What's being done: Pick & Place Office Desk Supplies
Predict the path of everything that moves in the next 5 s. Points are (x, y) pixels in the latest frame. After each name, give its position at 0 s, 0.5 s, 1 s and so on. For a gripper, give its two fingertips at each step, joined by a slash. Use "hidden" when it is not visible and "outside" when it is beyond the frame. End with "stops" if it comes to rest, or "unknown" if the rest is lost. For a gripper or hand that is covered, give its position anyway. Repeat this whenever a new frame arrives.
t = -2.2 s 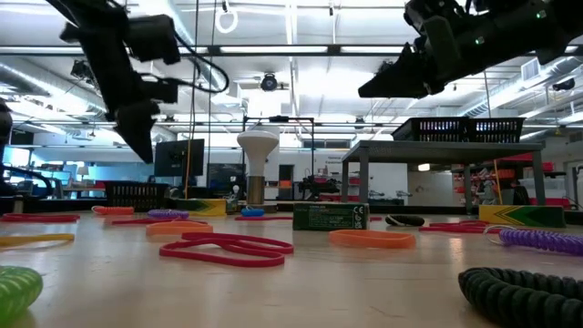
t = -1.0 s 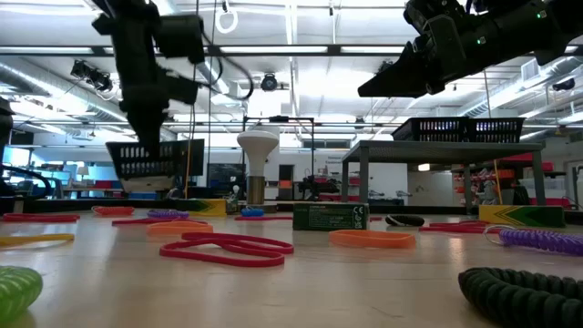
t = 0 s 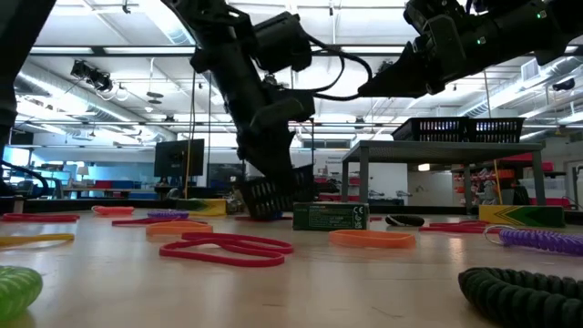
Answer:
black slotted plastic basket: (277, 193) (280, 198) (282, 200) (282, 200) (282, 200) (282, 200) (282, 200) (290, 155) (315, 126) (349, 127) (371, 128)
robot's left gripper: (290, 190)/(292, 190) (279, 138)/(280, 133) (247, 110)/(247, 109) (223, 121)/(223, 121) (210, 125)/(210, 124) (210, 126)/(210, 125) (215, 119)/(215, 119) stops
robot's right gripper: (359, 92)/(359, 92) (360, 93)/(360, 93) (358, 86)/(358, 86) (351, 72)/(351, 72) (319, 81)/(320, 81) (284, 128)/(288, 129) (283, 190)/(284, 186) (287, 166)/(287, 166) (341, 79)/(341, 79) (366, 108)/(366, 108) (377, 118)/(377, 118)

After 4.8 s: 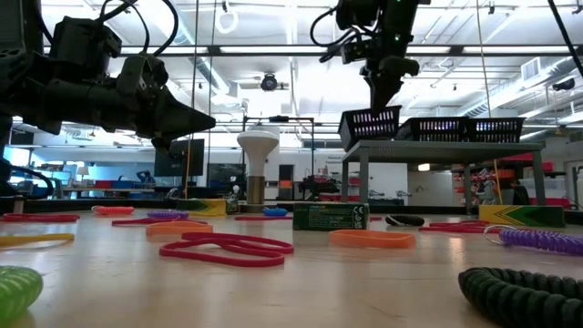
robot's left gripper: (215, 122)/(215, 122) (215, 122)/(215, 122) (215, 122)/(215, 122) (220, 116)/(220, 115) (219, 113)/(219, 112) (218, 119)/(218, 119) (233, 117)/(232, 116) (209, 102)/(208, 101) (180, 150)/(179, 149) (160, 183)/(155, 183) (161, 199)/(156, 201)
robot's right gripper: (375, 118)/(374, 118) (380, 118)/(378, 118) (386, 119)/(383, 117) (386, 90)/(385, 90) (365, 111)/(365, 111) (397, 133)/(397, 134) (395, 120)/(395, 122) (367, 76)/(367, 76) (340, 107)/(340, 107) (337, 122)/(337, 122) (339, 146)/(339, 146)

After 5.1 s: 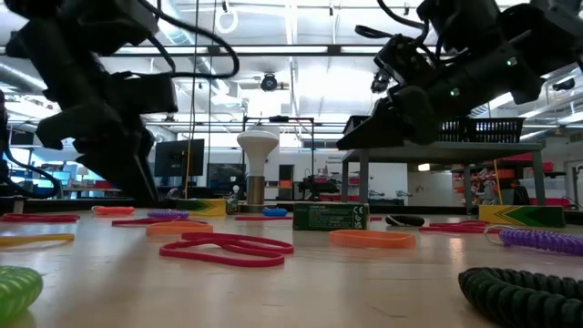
red rubber band: (155, 221) (155, 221) (151, 221) (159, 213) (217, 169) (266, 135) (279, 144) (291, 152) (300, 147) (310, 136) (329, 121)
robot's left gripper: (155, 200)/(150, 203) (152, 196)/(149, 198) (148, 225)/(144, 231) (123, 212)/(122, 212) (192, 147)/(192, 147) (258, 127)/(258, 127) (274, 122)/(274, 122) (284, 142)/(285, 142) (291, 133)/(291, 132) (292, 120)/(294, 119) (283, 112)/(290, 108)
robot's right gripper: (338, 146)/(338, 146) (331, 141)/(331, 141) (331, 140)/(331, 140) (333, 143)/(333, 143) (338, 138)/(338, 138) (342, 133)/(344, 130) (320, 119)/(321, 123) (309, 125)/(316, 135) (305, 138)/(311, 146) (310, 141)/(310, 142) (335, 111)/(335, 111)

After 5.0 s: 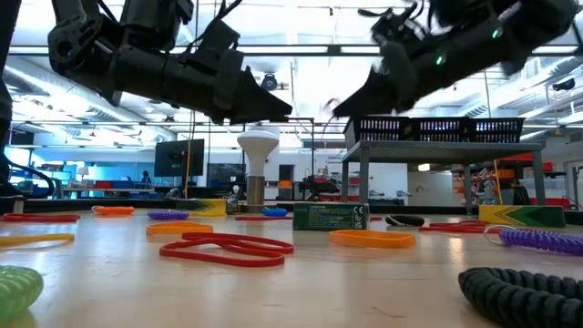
red rubber band: (329, 121) (418, 64) (455, 98) hidden hidden hidden hidden hidden hidden hidden hidden
robot's left gripper: (283, 112)/(290, 108) (282, 103)/(290, 97) (282, 104)/(290, 97) (282, 104)/(290, 97) (283, 104)/(290, 97) (283, 104)/(289, 98) (279, 123)/(283, 118) (257, 101)/(256, 100) (241, 106)/(240, 104) (237, 119)/(236, 117) (214, 132)/(211, 131)
robot's right gripper: (335, 111)/(335, 111) (425, 48)/(425, 48) (460, 87)/(460, 87) (466, 119)/(466, 118) (468, 124)/(473, 118) (472, 110)/(481, 102) (461, 93)/(462, 93) (424, 98)/(424, 98) (428, 108)/(428, 109) stops

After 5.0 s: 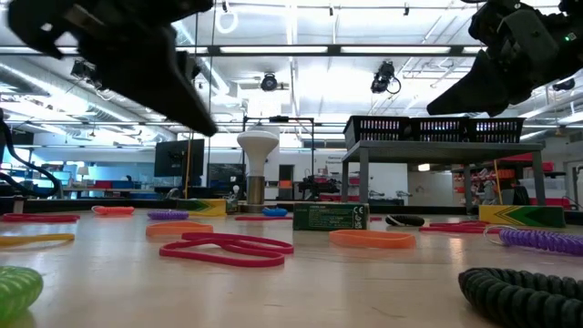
purple coil keychain: (168, 215) (168, 215) (168, 215) (168, 215) (168, 215) (187, 211) (239, 183) (297, 149) (327, 141) (352, 135) (355, 138)
robot's left gripper: (214, 132)/(211, 131) (190, 153)/(180, 151) (162, 189)/(157, 195) (180, 195)/(175, 202) (172, 216)/(168, 219) (176, 212)/(175, 212) (240, 171)/(240, 171) (302, 126)/(302, 126) (329, 130)/(328, 130) (336, 126)/(336, 125) (336, 129)/(336, 129)
robot's right gripper: (428, 108)/(428, 110) (428, 108)/(428, 109) (428, 108)/(428, 109) (428, 108)/(428, 109) (428, 108)/(428, 109) (428, 108)/(428, 109) (428, 108)/(428, 109) (422, 101)/(422, 102) (402, 102)/(402, 103) (377, 135)/(374, 133) (373, 125)/(363, 125)

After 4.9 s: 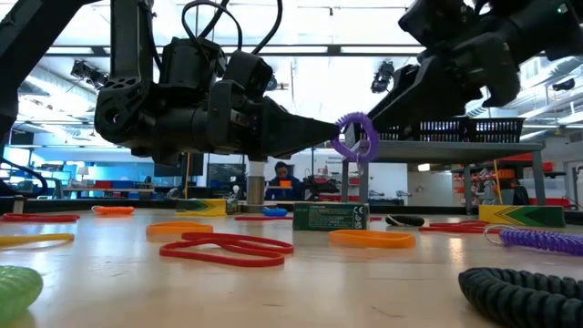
purple coil keychain: (355, 138) (353, 139) (357, 121) (374, 113) (398, 112) (416, 112) (400, 114) (377, 123) hidden hidden hidden
robot's left gripper: (336, 129)/(336, 128) (337, 131)/(336, 131) (337, 133)/(337, 131) (287, 123)/(284, 117) (271, 143)/(269, 139) (270, 146)/(268, 142) (270, 146)/(268, 142) (275, 142)/(274, 137) (275, 143)/(274, 139) (273, 153)/(272, 149) (273, 156)/(271, 153)
robot's right gripper: (373, 125)/(363, 124) (366, 132)/(359, 130) (359, 130)/(358, 129) (394, 42)/(394, 42) (412, 61)/(413, 61) (420, 112)/(421, 111) (398, 101)/(399, 101) (372, 121)/(373, 121) (371, 124)/(373, 124) (373, 117)/(381, 114) (394, 81)/(394, 81)

